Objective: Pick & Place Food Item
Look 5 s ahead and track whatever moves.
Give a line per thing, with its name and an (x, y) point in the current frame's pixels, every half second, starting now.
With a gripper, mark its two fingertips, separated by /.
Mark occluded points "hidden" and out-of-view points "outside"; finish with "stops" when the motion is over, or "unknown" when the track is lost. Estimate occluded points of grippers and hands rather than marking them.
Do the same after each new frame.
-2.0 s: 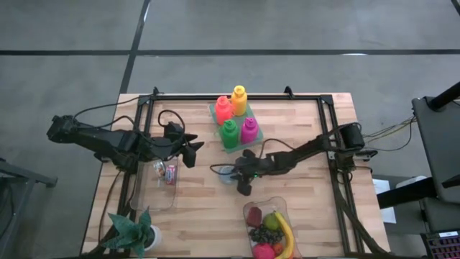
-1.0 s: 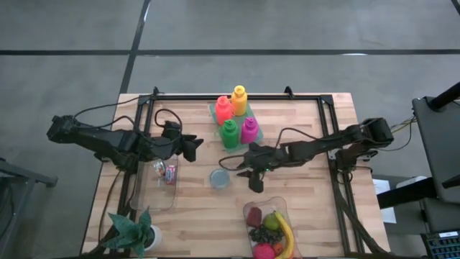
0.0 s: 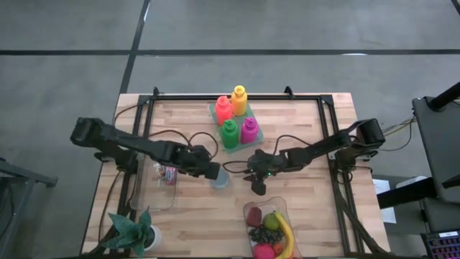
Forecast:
robot's left gripper: (207, 172)/(215, 173) (210, 174)/(218, 176) (207, 174)/(215, 177) (212, 176)/(220, 179) (212, 176)/(220, 178) (213, 174)/(221, 176) (213, 174)/(221, 176) (211, 177)/(219, 178) (205, 185)/(214, 186) stops
robot's right gripper: (244, 178)/(244, 173) (238, 181)/(239, 176) (229, 185)/(230, 180) stops

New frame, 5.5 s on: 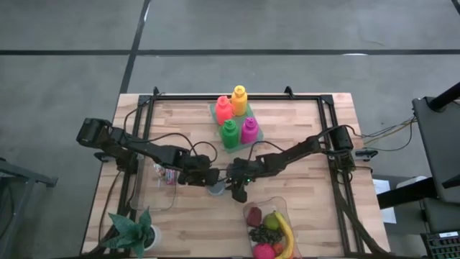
round tin can: (216, 186) (214, 186) (212, 186) (211, 187) (211, 192) (208, 202) (208, 202) (208, 202) (209, 201) (218, 190) (224, 184)
robot's left gripper: (206, 185)/(214, 185) (205, 185)/(213, 185) (203, 184)/(212, 184) (203, 184)/(211, 184) (207, 182)/(215, 182) (215, 184)/(222, 183) (208, 190)/(215, 189) (196, 191)/(202, 191) (193, 199)/(198, 200) (206, 191)/(210, 194) (212, 178)/(214, 184)
robot's right gripper: (224, 185)/(224, 180) (223, 186)/(223, 181) (220, 187)/(220, 181) (219, 187)/(219, 182) (219, 191)/(219, 186) (218, 191)/(217, 185) (216, 195)/(214, 190) (212, 205)/(211, 200) (215, 202)/(214, 197) (221, 195)/(221, 190) (227, 180)/(228, 174)

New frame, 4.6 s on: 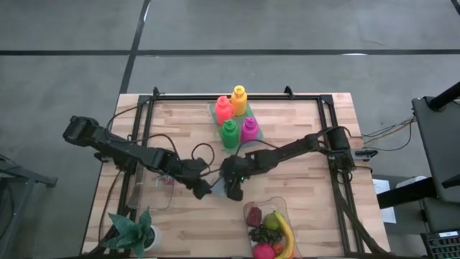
round tin can: (221, 187) (225, 183) (227, 180) stops
robot's left gripper: (208, 189)/(211, 193) (212, 177)/(214, 183) (216, 172)/(218, 178) (221, 172)/(224, 178) (215, 166)/(219, 171) (216, 157)/(221, 159) (220, 142)/(224, 142) (229, 144)/(232, 147) (207, 149)/(210, 153) (205, 168)/(207, 175) (216, 175)/(216, 183)
robot's right gripper: (224, 187)/(225, 182) (228, 180)/(228, 174) (227, 175)/(227, 170) (227, 190)/(227, 184) (217, 194)/(216, 188) (217, 196)/(215, 190) (217, 197)/(216, 191) (219, 198)/(218, 192) (222, 197)/(221, 191) (238, 189)/(238, 183) (241, 177)/(242, 172)

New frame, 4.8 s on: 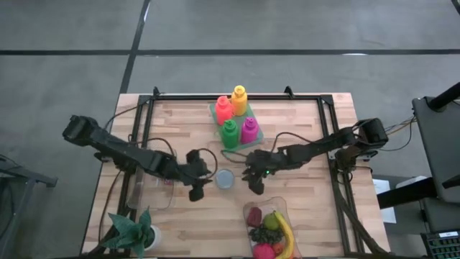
robot's left gripper: (211, 173)/(212, 181) (216, 176)/(215, 184) (215, 177)/(215, 185) (215, 175)/(216, 182) (214, 176)/(215, 184) (215, 177)/(215, 184) (218, 180)/(218, 187) (214, 176)/(214, 183) (207, 175)/(208, 182) stops
robot's right gripper: (242, 180)/(243, 175) (240, 178)/(241, 173) (239, 179)/(240, 174) (237, 179)/(238, 173) (234, 180)/(235, 175) stops

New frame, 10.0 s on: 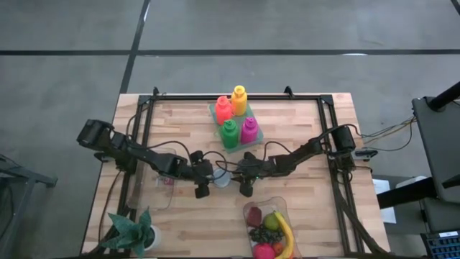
round tin can: (221, 178) (221, 178) (220, 178) (219, 180) (218, 181) (217, 182) (215, 183) (210, 186) (211, 186) (212, 185) (214, 184)
robot's left gripper: (212, 172)/(213, 179) (212, 173)/(213, 180) (211, 174)/(212, 181) (209, 174)/(210, 181) (209, 174)/(210, 181) (208, 173)/(209, 181) (208, 174)/(209, 181) (204, 173)/(205, 180) (204, 174)/(205, 181) (208, 167)/(209, 175) (213, 161)/(216, 168)
robot's right gripper: (232, 180)/(233, 174) (232, 180)/(233, 174) (232, 180)/(233, 174) (230, 180)/(231, 174) (229, 182)/(229, 177) (226, 182)/(227, 177) (223, 184)/(224, 179) (218, 183)/(218, 178) (217, 184)/(217, 178) (226, 175)/(227, 169) (255, 160)/(256, 155)

